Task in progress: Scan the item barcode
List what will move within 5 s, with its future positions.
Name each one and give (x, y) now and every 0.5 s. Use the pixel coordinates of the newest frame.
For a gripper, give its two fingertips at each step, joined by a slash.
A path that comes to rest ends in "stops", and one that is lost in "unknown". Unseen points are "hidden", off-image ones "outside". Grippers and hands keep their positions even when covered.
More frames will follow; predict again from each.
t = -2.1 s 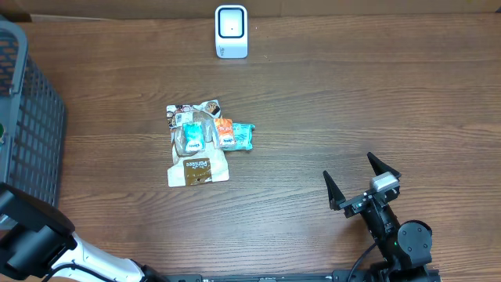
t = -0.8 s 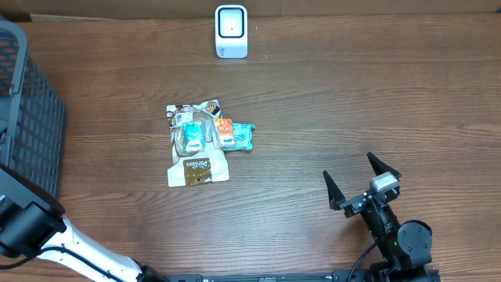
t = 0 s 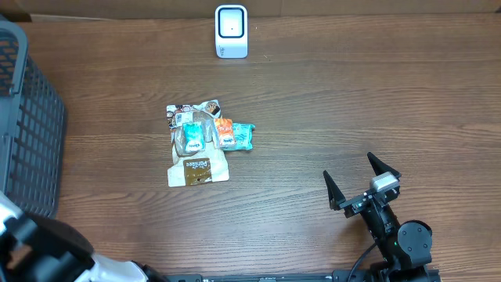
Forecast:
white jar with green lid: hidden hidden (142, 45) (199, 82) (257, 119) (278, 130) stops
robot's left gripper: outside outside (129, 58)/(151, 54) (235, 89)/(253, 91) (268, 126)/(284, 129) (268, 123)/(287, 126) (255, 123)/(281, 127) (133, 59)/(182, 56) outside/(33, 82) outside/(24, 86) outside/(25, 86)

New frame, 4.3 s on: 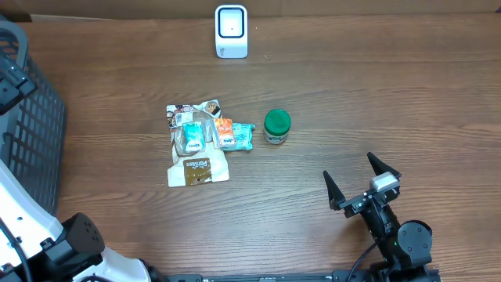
robot's right gripper: (328, 172)/(367, 154) (329, 171)/(368, 153) (329, 168)/(365, 148) (308, 140)/(340, 124) (269, 117)/(301, 104) (263, 126)/(295, 109) (261, 129)/(289, 113) (262, 125)/(286, 112) (264, 127)/(286, 116) (266, 127)/(285, 118) (260, 125)/(279, 119)

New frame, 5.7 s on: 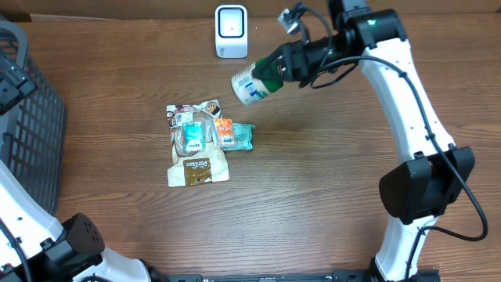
white jar with green lid: (257, 81) (256, 76) (238, 68) (233, 2) (233, 3) (233, 4) hidden hidden (304, 106) (339, 122) (344, 125)
robot's right gripper: (259, 73)/(265, 72) (262, 70)/(266, 68) (229, 69)/(246, 55) (229, 5)/outside (235, 11)/outside (235, 18)/outside (221, 28)/(233, 10) (217, 67)/(233, 49) (301, 95)/(321, 87) (328, 117)/(348, 115) (336, 118)/(356, 115)

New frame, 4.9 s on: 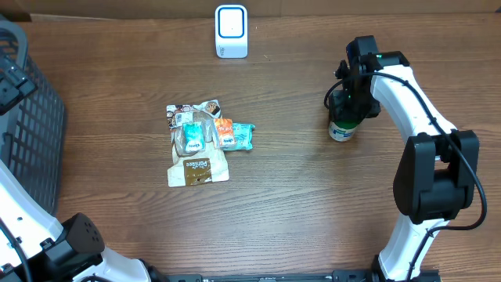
orange tissue pack: (224, 132) (224, 132) (224, 132) (224, 132) hidden hidden hidden hidden (261, 158) (265, 163) (269, 168)
robot's right gripper: (334, 118)/(355, 115) (334, 120)/(360, 116) (326, 95)/(363, 90) (270, 93)/(286, 91) (211, 134)/(231, 121) (216, 139)/(232, 128) (231, 143)/(232, 142) (232, 134)/(232, 133) (261, 174)/(262, 174) (275, 174)/(289, 172) (297, 153)/(308, 151)

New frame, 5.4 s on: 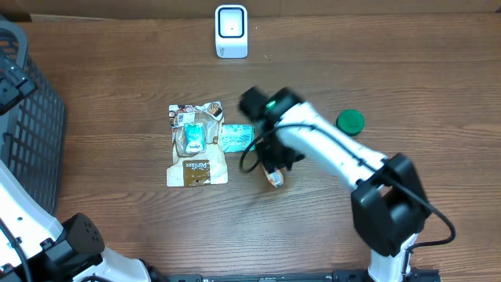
orange tissue pack: (272, 172) hidden hidden hidden (268, 171) (271, 181) (272, 183) (272, 184) (271, 177) (262, 120) (265, 96)
robot's right gripper: (273, 170)/(290, 162) (260, 175)/(277, 161) (278, 170)/(280, 169) (264, 165)/(265, 164) (264, 169)/(282, 168) (279, 174)/(294, 174) (281, 191)/(293, 192) (277, 190)/(282, 190) (273, 185)/(273, 185) (260, 125)/(260, 125) (276, 108)/(276, 108)

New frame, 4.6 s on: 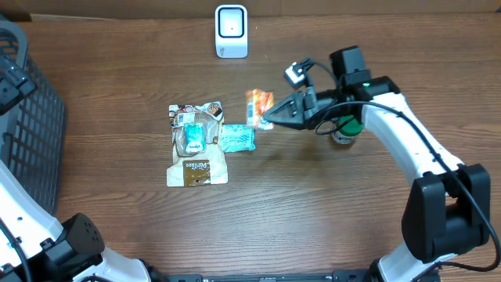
orange tissue pack: (260, 109) (266, 92) (271, 80) (272, 87) (279, 96) hidden hidden hidden (282, 62) stops
robot's right gripper: (266, 119)/(266, 119) (276, 105)/(276, 105) (276, 90)/(276, 90) (274, 109)/(274, 109) (290, 70)/(290, 70) (259, 16)/(259, 16) (249, 16)/(251, 15) (245, 21)/(247, 19) (251, 41)/(256, 40) (298, 37)/(304, 40) (284, 57)/(293, 61)

